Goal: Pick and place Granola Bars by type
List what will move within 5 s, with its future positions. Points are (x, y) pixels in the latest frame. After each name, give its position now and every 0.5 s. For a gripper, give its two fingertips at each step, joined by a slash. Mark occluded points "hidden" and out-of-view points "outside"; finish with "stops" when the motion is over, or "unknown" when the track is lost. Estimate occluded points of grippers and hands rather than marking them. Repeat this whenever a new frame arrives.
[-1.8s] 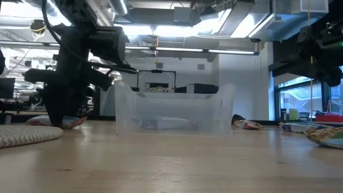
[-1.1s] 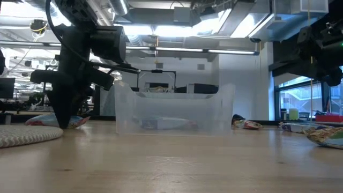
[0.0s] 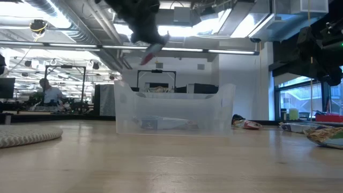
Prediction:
blue and red granola bar: (155, 49) (174, 33) (176, 71) (175, 96) hidden hidden hidden hidden hidden hidden hidden
robot's left gripper: (161, 47)/(163, 45) (179, 29)/(181, 27) (182, 66)/(185, 65) (176, 94)/(178, 93) (176, 97)/(178, 96) (176, 96)/(179, 96) (177, 90)/(180, 88) (164, 39)/(166, 34) (143, 22)/(144, 16) stops
robot's right gripper: (283, 61)/(291, 70) (283, 61)/(291, 70) (283, 60)/(291, 71) (283, 60)/(291, 71) (282, 60)/(291, 71) (282, 60)/(291, 71) (282, 60)/(291, 70) (279, 51)/(285, 63) (279, 23)/(285, 33) outside/(275, 8) (244, 15)/(253, 22)

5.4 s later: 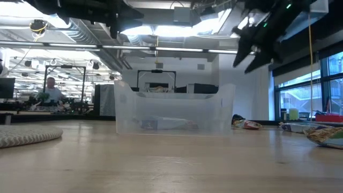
red and white granola bar: (248, 124) (248, 124) (248, 124) (251, 121) (220, 81) hidden hidden hidden hidden hidden hidden
robot's left gripper: (142, 23)/(144, 17) (142, 25)/(144, 18) (142, 26)/(143, 20) (142, 26)/(143, 20) (142, 26)/(143, 20) (141, 31)/(143, 25) stops
robot's right gripper: (235, 66)/(247, 72) (238, 113)/(251, 114) (242, 129)/(255, 130) (250, 125)/(256, 125) (223, 86)/(226, 88) (186, 66)/(188, 67) (183, 98)/(185, 98) (184, 100)/(187, 100) (189, 83)/(197, 85) (246, 74)/(257, 76) (291, 110)/(307, 110)

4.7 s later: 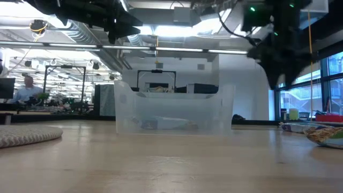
purple and light blue granola bar: (306, 128) (305, 128) (303, 128) (303, 128) (261, 93) (225, 79) (200, 84) (180, 91) (183, 114) (182, 120) (182, 121)
robot's left gripper: (141, 31)/(143, 25) (141, 31)/(143, 25) (141, 31)/(143, 25) (141, 31)/(143, 25) (141, 31)/(143, 25) (141, 31)/(143, 25) (139, 35)/(142, 29) (139, 35)/(142, 30) (138, 38)/(141, 33) stops
robot's right gripper: (273, 89)/(287, 90) (292, 116)/(308, 116) (296, 132)/(313, 133) (304, 134)/(311, 134) (278, 112)/(281, 113) (210, 52)/(211, 55) (183, 76)/(182, 78) (183, 96)/(183, 98) (184, 96)/(183, 100) (219, 58)/(222, 60) (269, 58)/(277, 58)

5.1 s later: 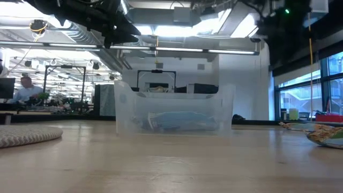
light blue and orange granola bar: (304, 127) (304, 127) (304, 127) (304, 127) (304, 127) (286, 116) (225, 69) (187, 74) hidden hidden hidden
robot's right gripper: (274, 65)/(285, 64) (289, 106)/(311, 104) (297, 128)/(320, 127) (304, 134)/(320, 134) (309, 134)/(316, 134) (288, 121)/(293, 122) (215, 55)/(218, 58) (180, 73)/(183, 75) (182, 102)/(183, 103) (184, 105)/(186, 106) (188, 100)/(192, 103)

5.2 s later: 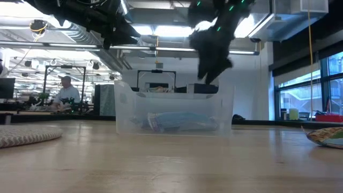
blue and red granola bar: hidden hidden hidden hidden hidden hidden (341, 124) (276, 70) (226, 42) (193, 51) hidden
robot's right gripper: (199, 80)/(206, 85) (267, 68)/(279, 72) (341, 85)/outside outside outside outside outside (276, 77)/(282, 81) (213, 25)/(216, 27) (188, 47)/(190, 48) (184, 101)/(186, 100)

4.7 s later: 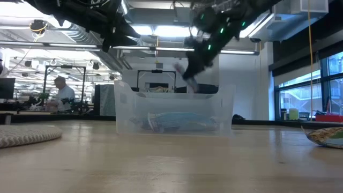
blue, green and brown granola bar: (333, 138) (333, 138) (333, 138) (333, 138) (333, 138) (333, 138) (333, 138) (333, 138) (333, 138) (333, 137) (313, 108)
robot's right gripper: (184, 75)/(186, 75) (183, 104)/(185, 103) (177, 88)/(181, 88) (196, 58)/(199, 63) (265, 50)/(267, 59) (341, 86)/(330, 91) outside outside outside outside outside

